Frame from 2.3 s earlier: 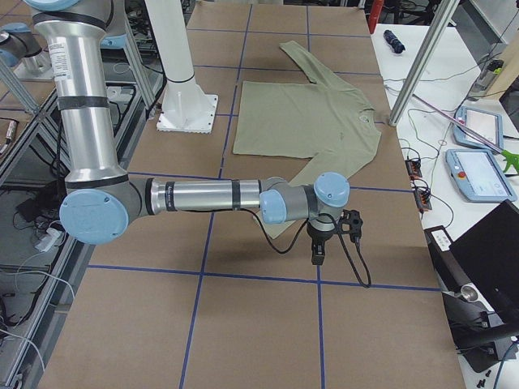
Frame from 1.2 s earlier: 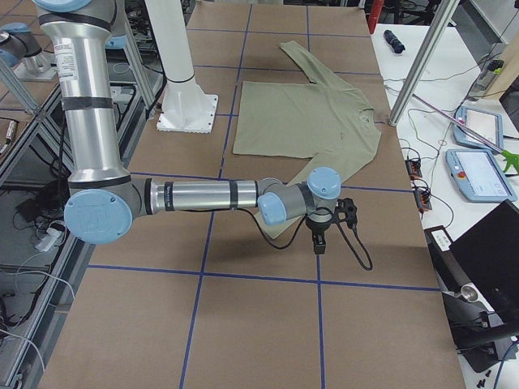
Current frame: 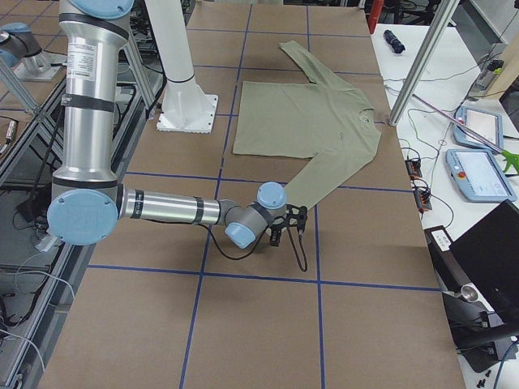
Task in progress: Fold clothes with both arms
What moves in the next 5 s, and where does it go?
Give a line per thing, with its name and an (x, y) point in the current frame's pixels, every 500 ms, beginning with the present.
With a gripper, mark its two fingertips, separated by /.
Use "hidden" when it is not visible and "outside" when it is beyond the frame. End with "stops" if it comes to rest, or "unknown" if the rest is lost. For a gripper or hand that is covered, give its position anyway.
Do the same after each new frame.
olive green long-sleeved shirt: (308, 127) (308, 127) (308, 127) (308, 127) (309, 127) (309, 123) (309, 119) (309, 116) stops
robot's right gripper: (281, 221)/(277, 242) (277, 226)/(274, 244) (276, 229)/(274, 241) (275, 233)/(275, 233) (278, 219)/(278, 219) (303, 165)/(303, 166) (324, 106)/(324, 106) (329, 77)/(329, 78) (326, 68)/(326, 68) (320, 66)/(320, 67) (321, 64)/(319, 70)

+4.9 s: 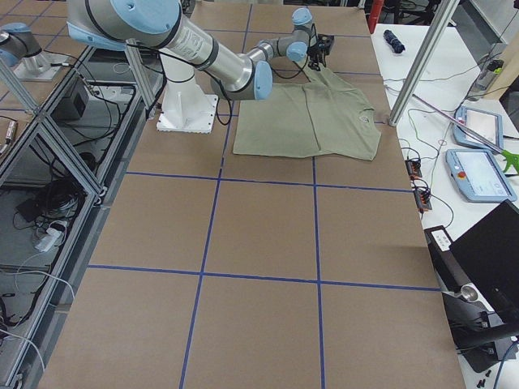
robot's left gripper: (314, 1)/(309, 5) (311, 12)/(307, 15) (304, 27)/(301, 31) (296, 37)/(294, 41) (294, 37)/(291, 42) (293, 39)/(290, 43) (292, 41)/(289, 45) (291, 42)/(289, 46) (291, 45)/(291, 45) (296, 43)/(296, 43) (306, 52)/(306, 52)
robot's right gripper: (321, 65)/(319, 70) (324, 54)/(318, 69) (327, 68)/(321, 84) (329, 77)/(322, 94) (332, 93)/(324, 110) (330, 114)/(321, 133) (328, 118)/(320, 137) (327, 118)/(319, 137) (326, 117)/(318, 136) (326, 120)/(317, 139) (322, 140)/(315, 159)

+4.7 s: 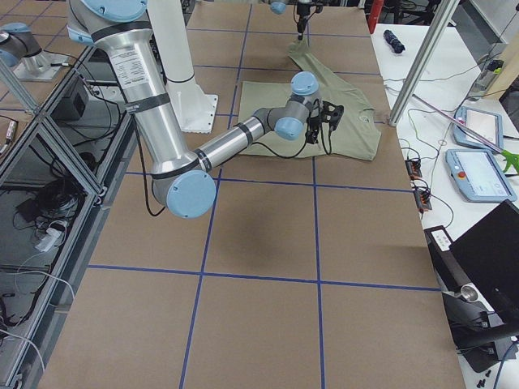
robot's left gripper: (301, 42)/(300, 42) (307, 63)/(307, 63) (330, 86)/(330, 86) (318, 115)/(318, 115) (312, 128)/(312, 128) (318, 133)/(318, 133) (319, 128)/(321, 130) (316, 110)/(318, 112) (304, 88)/(306, 90) (297, 78)/(297, 81) (295, 78)/(296, 81)
robot's right gripper: (325, 124)/(316, 143) (321, 147)/(315, 167) (317, 163)/(312, 184) (315, 172)/(310, 193) (314, 174)/(308, 195) (313, 175)/(307, 196) (313, 170)/(307, 191) (300, 150)/(292, 170) (277, 136)/(267, 154) (249, 137)/(238, 152) (238, 145)/(227, 158)

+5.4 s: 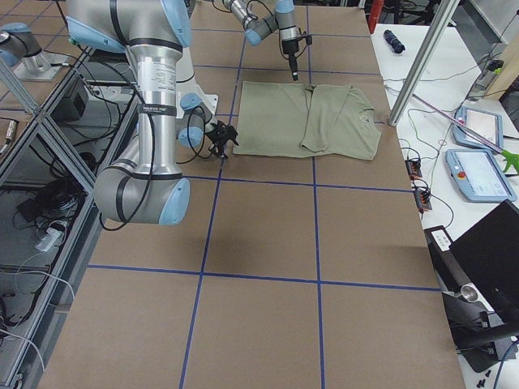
robot's left gripper: (295, 78)/(296, 81) (295, 79)/(296, 81) (296, 79)/(296, 81) (296, 79)/(296, 81) (296, 78)/(296, 81) (286, 76)/(289, 79) (263, 80)/(267, 85) (253, 77)/(258, 83) (248, 80)/(252, 86) (244, 83)/(246, 88) (244, 83)/(246, 87)
robot's right gripper: (237, 146)/(228, 158) (237, 147)/(229, 157) (237, 150)/(234, 154) (238, 150)/(235, 154) (237, 151)/(236, 151) (237, 148)/(237, 148) stops

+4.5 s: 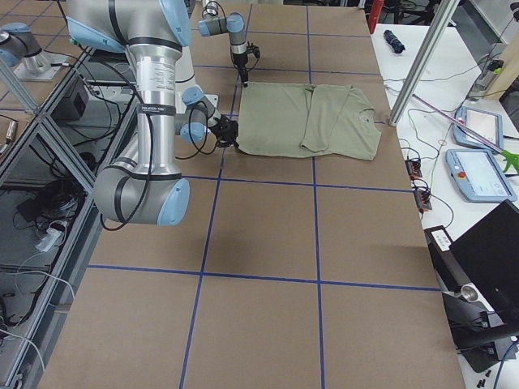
olive green long-sleeved shirt: (307, 120) (307, 120) (307, 120) (303, 119) (298, 117) (293, 116) (295, 116) (305, 117) (316, 118) (319, 118) (321, 118)
robot's left gripper: (244, 83)/(246, 88) (244, 82)/(246, 87) (244, 83)/(246, 86) (245, 82)/(245, 83) (237, 75)/(237, 75) (224, 70)/(224, 70) (238, 65)/(238, 65) (275, 67)/(275, 67) (303, 65)/(303, 65) (323, 72)/(324, 72) (332, 75)/(333, 75)
robot's right gripper: (238, 146)/(237, 147) (238, 146)/(237, 146) (238, 146)/(237, 146) (238, 146)/(237, 146) (233, 144)/(233, 144) (221, 138)/(221, 139) (239, 131)/(238, 132) (284, 137)/(283, 137) (321, 137)/(321, 137) (341, 141)/(341, 141) (349, 144)/(349, 145)

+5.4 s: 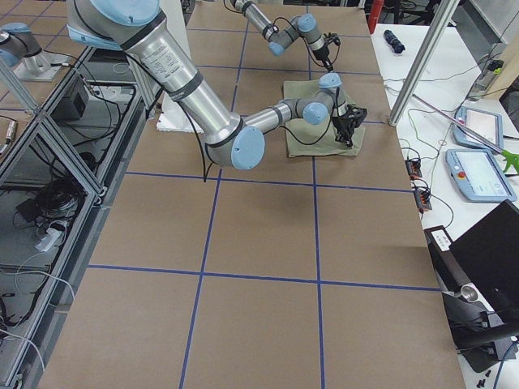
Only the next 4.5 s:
robot's left gripper: (333, 76)/(333, 76) (333, 76)/(333, 76) (333, 76)/(333, 76) (333, 75)/(334, 77) (332, 73)/(334, 76) (329, 72)/(331, 74) (326, 68)/(329, 71) stops
robot's right gripper: (350, 146)/(350, 147) (352, 147)/(352, 148) (352, 149)/(352, 150) (354, 144)/(351, 149) (352, 132)/(347, 140) (320, 133)/(313, 144) (304, 138)/(295, 150) (301, 144)/(291, 156) (298, 148)/(290, 158) (295, 152)/(291, 157)

